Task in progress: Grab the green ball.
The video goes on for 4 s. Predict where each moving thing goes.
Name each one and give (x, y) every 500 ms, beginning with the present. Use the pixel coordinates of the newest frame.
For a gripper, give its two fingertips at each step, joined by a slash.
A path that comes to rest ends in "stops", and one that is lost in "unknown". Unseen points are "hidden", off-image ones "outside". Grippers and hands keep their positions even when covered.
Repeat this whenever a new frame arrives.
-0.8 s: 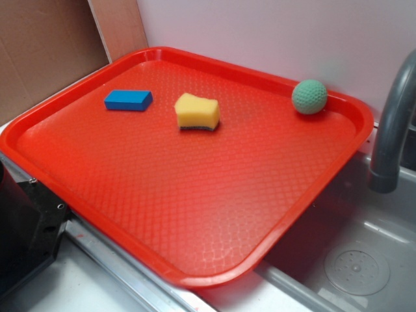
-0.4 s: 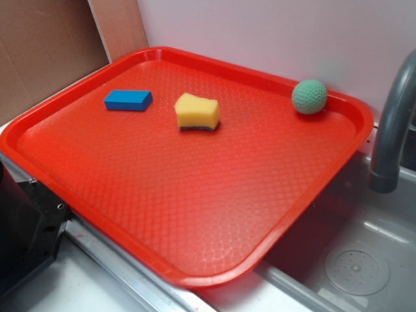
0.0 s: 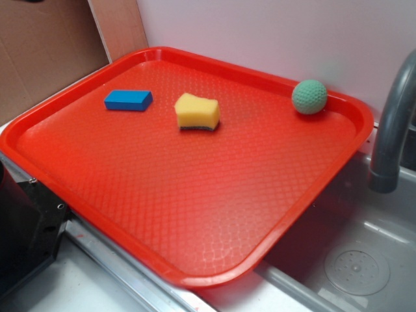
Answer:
green crocheted ball: (309, 97) (309, 97) (309, 97) (309, 97) (309, 98) (309, 100) (288, 105) (213, 62) (130, 40)
robot's right gripper: outside (101, 25)/(147, 28) (187, 59)/(234, 68) (250, 74)/(297, 83) (280, 88)/(326, 100) (296, 98)/(324, 106) (278, 100)/(298, 107) (207, 62)/(226, 67) (124, 41)/(142, 44)

